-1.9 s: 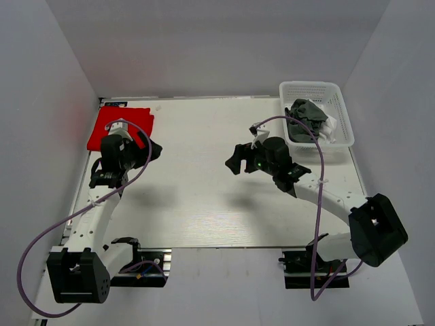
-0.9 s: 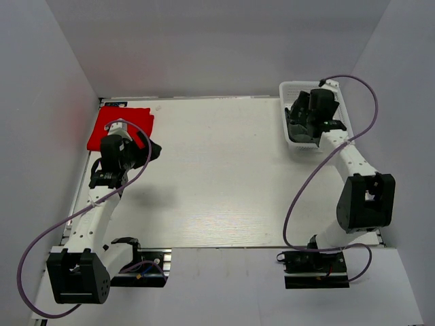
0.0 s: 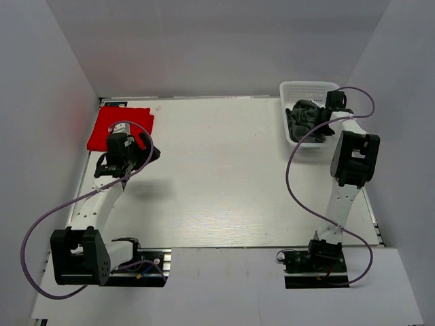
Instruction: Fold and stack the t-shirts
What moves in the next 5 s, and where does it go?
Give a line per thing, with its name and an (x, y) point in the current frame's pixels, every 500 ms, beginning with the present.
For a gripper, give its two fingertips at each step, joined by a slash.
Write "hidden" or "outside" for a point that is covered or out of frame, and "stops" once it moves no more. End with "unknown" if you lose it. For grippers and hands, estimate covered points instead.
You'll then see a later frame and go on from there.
white t-shirt: (324, 125) (322, 119) (335, 70) (272, 72) (247, 109) (222, 145) (220, 148) stops
dark green t-shirt: (307, 121) (309, 120) (328, 91) (273, 99) (246, 134) (219, 169) (216, 171) (228, 140) (303, 85) (314, 122) (314, 123)
robot's left gripper: (141, 161)/(159, 151) (140, 159)/(158, 150) (139, 156)/(158, 147) (139, 154)/(157, 146) (138, 156)/(156, 146) (138, 157)/(156, 147) (141, 158)/(159, 148) (155, 155)/(171, 148) (167, 148)/(183, 142) (177, 152)/(195, 147) (194, 167)/(208, 167)
robot's right gripper: (319, 133)/(324, 134) (326, 115)/(326, 115) (348, 55)/(349, 55) (278, 60)/(279, 59) (227, 146)/(243, 140) (212, 170)/(231, 162) (221, 181)/(221, 181) (239, 127)/(241, 127) (321, 77)/(323, 77) (306, 111)/(326, 116) (265, 124)/(284, 120)

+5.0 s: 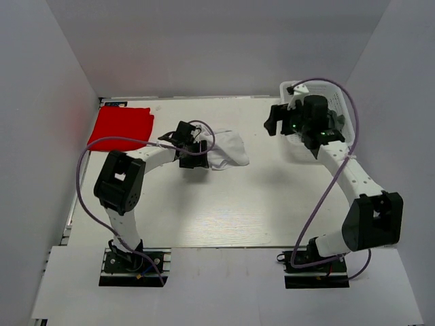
white t-shirt: (220, 148) (220, 148) (217, 145) (213, 143) (213, 145) (224, 156) (218, 173) (211, 182) (211, 182) (211, 182) (214, 181)
robot's left gripper: (194, 167)/(208, 167) (205, 164)/(205, 164) (197, 154)/(197, 154) (169, 111)/(169, 111) (149, 104)/(149, 104) (152, 96)/(152, 96) (183, 117)/(198, 117) (166, 132)/(187, 128) (168, 143)/(188, 143) (166, 135)/(185, 136) (158, 117)/(176, 119)
robot's right gripper: (265, 124)/(284, 120) (237, 168)/(253, 161) (243, 152)/(243, 152) (270, 98)/(270, 98) (306, 84)/(306, 84) (320, 79)/(320, 79) (271, 108)/(272, 108) (252, 127)/(272, 126) (245, 174)/(263, 173) (247, 178)/(265, 178) (252, 176)/(271, 176)

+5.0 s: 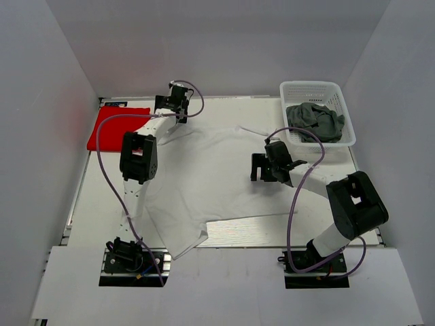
white t-shirt: (214, 181) (216, 180) (216, 179) (216, 179) (216, 179) (216, 176) (215, 176) (215, 176) (217, 174) stops
robot's left gripper: (158, 117)/(176, 119) (163, 117)/(183, 120) (166, 131)/(185, 129) (163, 137)/(179, 138) (171, 132)/(171, 132) (169, 112)/(169, 112) (156, 107)/(176, 109) (166, 161)/(184, 155) (168, 170)/(186, 162) stops
robot's right gripper: (252, 176)/(271, 176) (254, 175)/(274, 176) (254, 175)/(274, 176) (254, 175)/(274, 176) (254, 176)/(274, 176) (254, 175)/(274, 175) (257, 177)/(276, 176) (246, 148)/(265, 150) (242, 135)/(260, 138) (251, 118)/(268, 123) (251, 106)/(269, 110)

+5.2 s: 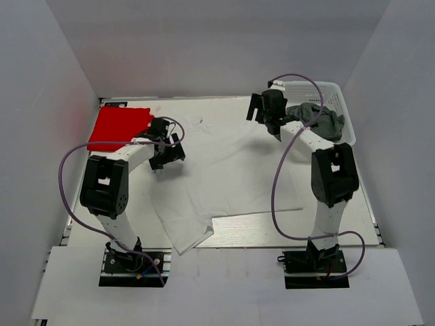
white t-shirt: (219, 171) (219, 170) (213, 159) (213, 156) (213, 156) (213, 156) (213, 156) (213, 156) (213, 156) (214, 152) (215, 145)
robot's left gripper: (163, 166)/(182, 159) (158, 154)/(176, 147) (162, 134)/(180, 128) (157, 142)/(177, 135) (154, 209)/(172, 196) (160, 229)/(172, 217) (166, 220)/(166, 220) (166, 211)/(166, 211) (166, 210)/(166, 210) (168, 189)/(168, 189) (169, 152)/(169, 152)
robot's right gripper: (250, 113)/(270, 116) (254, 155)/(273, 157) (250, 146)/(269, 149) (250, 139)/(270, 141) (257, 147)/(277, 152) (259, 145)/(278, 150) (266, 155)/(285, 162) (272, 189)/(293, 196) (284, 198)/(286, 199) (283, 192)/(283, 192) (280, 165)/(280, 165)

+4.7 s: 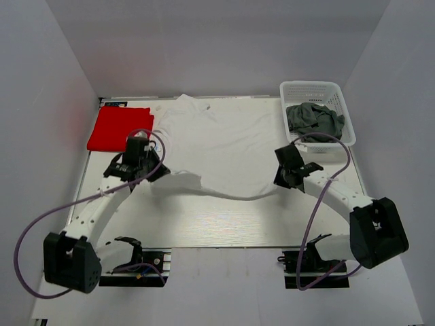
white t-shirt: (214, 150) (216, 143) (217, 138) (217, 138) (217, 138) (211, 133) (211, 134) (217, 157) (220, 173) stops
robot's left gripper: (169, 171)/(169, 171) (170, 142)/(170, 142) (171, 126)/(171, 126) (159, 134)/(178, 128) (162, 158)/(181, 151) (159, 162)/(178, 156) (157, 163)/(176, 157) (154, 191)/(173, 182) (155, 180)/(174, 170) (155, 178)/(173, 167) (151, 175)/(170, 165)
robot's right gripper: (280, 182)/(280, 182) (280, 158)/(280, 158) (282, 153)/(285, 154) (268, 149)/(289, 155) (258, 161)/(277, 164) (255, 139)/(273, 144) (256, 138)/(274, 142) (269, 181)/(288, 187) (266, 191)/(286, 195) (266, 185)/(285, 189) (268, 165)/(287, 171)

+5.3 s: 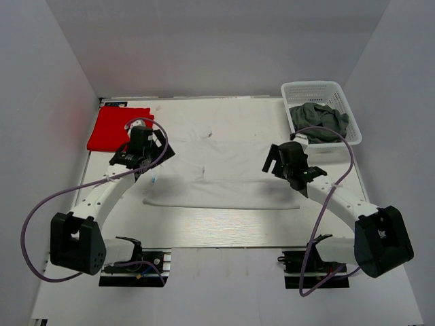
white t-shirt: (220, 173) (220, 173) (220, 169) (220, 169) (220, 168) (219, 167) (217, 165) (216, 164) (216, 164) (216, 168) (217, 175)
robot's left gripper: (154, 163)/(172, 152) (159, 135)/(179, 127) (170, 118)/(188, 114) (176, 123)/(188, 122) (184, 121)/(184, 121) (176, 124)/(176, 124) (167, 126)/(167, 126) (167, 125)/(167, 125) (166, 127)/(166, 127) (161, 129)/(161, 129) (151, 154)/(151, 154)
robot's right gripper: (266, 164)/(286, 170) (262, 178)/(282, 183) (262, 144)/(281, 150) (263, 139)/(282, 145) (262, 137)/(281, 142) (256, 131)/(274, 136) (262, 128)/(279, 134) (261, 126)/(275, 131) (271, 132)/(271, 132) (276, 136)/(276, 136) (279, 142)/(279, 142)

